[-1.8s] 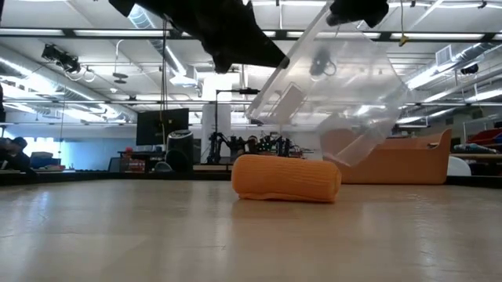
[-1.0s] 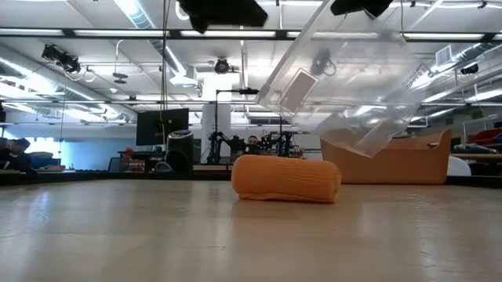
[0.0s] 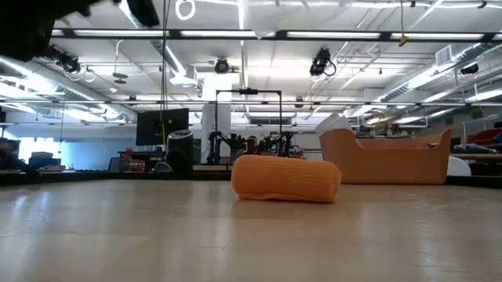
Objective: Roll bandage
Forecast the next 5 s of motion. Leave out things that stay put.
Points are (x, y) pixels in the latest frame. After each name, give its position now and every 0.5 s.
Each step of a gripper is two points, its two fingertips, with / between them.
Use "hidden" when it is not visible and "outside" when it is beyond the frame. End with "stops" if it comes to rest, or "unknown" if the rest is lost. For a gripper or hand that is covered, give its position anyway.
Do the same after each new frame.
clear plastic zip bag: (296, 2) (297, 2) (298, 2) (295, 2) (290, 2) (284, 15) (276, 35) (269, 53) (272, 57) (280, 57) (280, 63)
robot's left gripper: outside outside outside outside outside outside outside (215, 9)/(215, 9) (216, 9)/(216, 9) (223, 8)/(223, 8) (223, 16)/(223, 16)

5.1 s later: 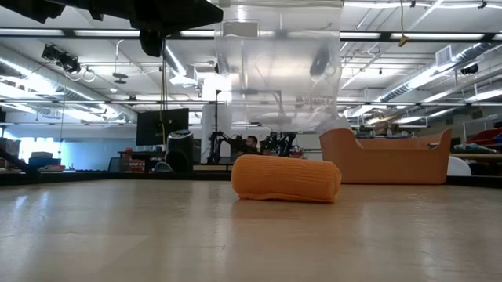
clear plastic zip bag: (279, 65) (279, 67) (274, 70) (272, 72) (272, 73) (272, 77) (273, 85) (277, 83) (274, 81) stops
robot's left gripper: (223, 16)/(223, 16) (223, 15)/(223, 15) (223, 15)/(223, 15) (229, 10)/(229, 10) (230, 9)/(230, 9) (233, 19)/(233, 18) (237, 20)/(237, 19) (237, 17)/(237, 17) (238, 13)/(238, 13) (237, 14)/(237, 14) (237, 18)/(237, 18)
robot's right gripper: outside (273, 5)/(273, 5) (277, 19)/(277, 20) (275, 17)/(274, 22) (269, 47)/(269, 48) (252, 27)/(251, 34) (278, 56)/(278, 56) (269, 31)/(267, 36) (277, 38)/(277, 38) (288, 47)/(284, 53) (276, 43)/(276, 43)

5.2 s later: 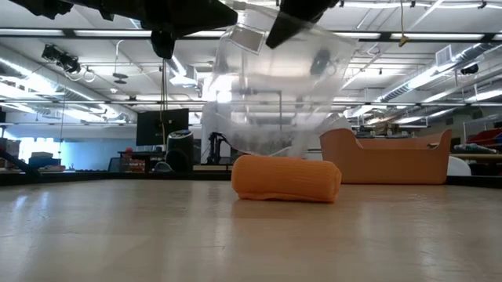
clear plastic zip bag: (275, 83) (269, 83) (263, 83) (260, 82) (262, 81) (264, 79) (264, 72) (259, 68) (284, 80) (304, 77) (296, 77)
robot's left gripper: (237, 18)/(237, 18) (237, 20)/(237, 20) (237, 20)/(237, 20) (238, 13)/(238, 13) (237, 16)/(237, 16) (238, 11)/(238, 11) (240, 4)/(240, 4) outside (264, 4)/(264, 4) (273, 8)/(273, 8) (274, 3)/(274, 3)
robot's right gripper: (270, 45)/(269, 45) (264, 67)/(264, 68) (264, 28)/(261, 37) (263, 59)/(263, 60) (258, 37)/(256, 44) (261, 47)/(261, 48) (273, 42)/(271, 43) (256, 29)/(256, 35) (287, 31)/(285, 37) (302, 27)/(298, 34) (294, 26)/(288, 34)

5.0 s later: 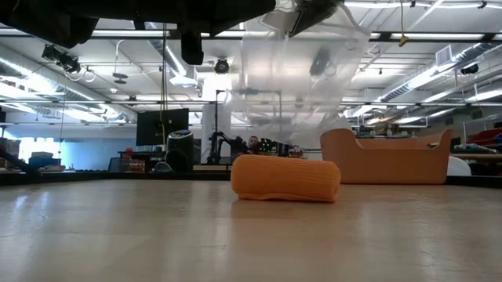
clear plastic zip bag: (296, 77) (296, 72) (284, 73) (290, 85) (294, 88) (291, 83) (281, 81) (265, 80) (295, 93) (279, 96) (266, 100)
robot's left gripper: (274, 3)/(274, 3) (272, 4)/(272, 4) (246, 12)/(246, 12) (257, 30)/(257, 30) (259, 32)/(259, 32) (272, 25)/(272, 25) (270, 8)/(270, 8) (260, 14)/(260, 14) (266, 37)/(266, 37) (266, 41)/(266, 41) (270, 38)/(270, 38)
robot's right gripper: (294, 26)/(288, 34) (296, 19)/(289, 29) (297, 32)/(293, 35) (285, 46)/(282, 50) (297, 46)/(288, 47) (286, 58)/(285, 57) (270, 62)/(266, 60) (278, 58)/(273, 59) (274, 48)/(272, 51) (291, 65)/(290, 66) (283, 84)/(284, 91)

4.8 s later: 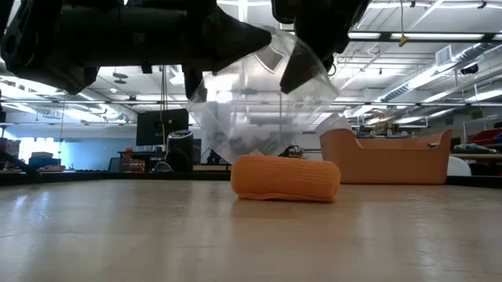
clear plastic zip bag: (263, 96) (272, 107) (281, 119) (292, 102) (298, 91) (291, 87) (285, 85) (283, 86) (296, 91) (297, 101) (286, 115)
robot's left gripper: (269, 37)/(269, 37) (262, 51)/(262, 51) (246, 70)/(246, 70) (246, 56)/(246, 56) (247, 39)/(247, 39) (248, 39)/(248, 39) (272, 28)/(272, 28) (273, 27)/(273, 27) (266, 42)/(266, 42) (256, 52)/(256, 52) (240, 72)/(240, 72)
robot's right gripper: (283, 86)/(283, 90) (296, 61)/(293, 70) (331, 6)/(324, 16) (348, 52)/(345, 61) (344, 34)/(340, 43) (329, 27)/(329, 28) (287, 32)/(287, 33) (276, 41)/(276, 41) (309, 45)/(308, 45) (327, 48)/(324, 56) (336, 36)/(333, 48)

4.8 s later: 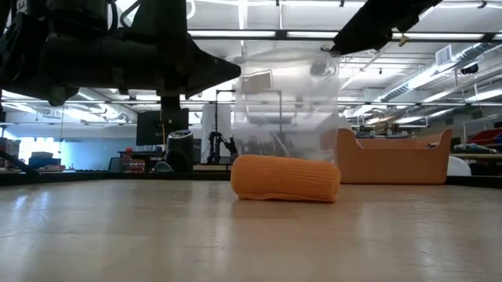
orange bandage roll: (285, 179) (285, 179) (285, 179) (285, 179) (284, 177) (277, 115) (269, 22) (270, 20) (272, 17) (275, 27) (278, 41)
clear plastic zip bag: (287, 111) (284, 121) (281, 130) (278, 138) (276, 138) (274, 136) (277, 131) (281, 127) (285, 124) (284, 123) (280, 125)
robot's left gripper: (240, 71)/(240, 71) (240, 80)/(240, 80) (239, 95)/(239, 95) (239, 96)/(239, 96) (240, 97)/(240, 97) (240, 98)/(240, 98) (245, 83)/(245, 83) (246, 73)/(246, 73) stops
robot's right gripper: (335, 43)/(331, 54) (332, 62)/(328, 74) (276, 121)/(283, 124) (258, 166)/(267, 164) (256, 177)/(264, 178) (247, 165)/(250, 166) outside (255, 11)/(255, 13) (255, 23)/(255, 25) (262, 27)/(262, 28) (261, 28)/(260, 30)

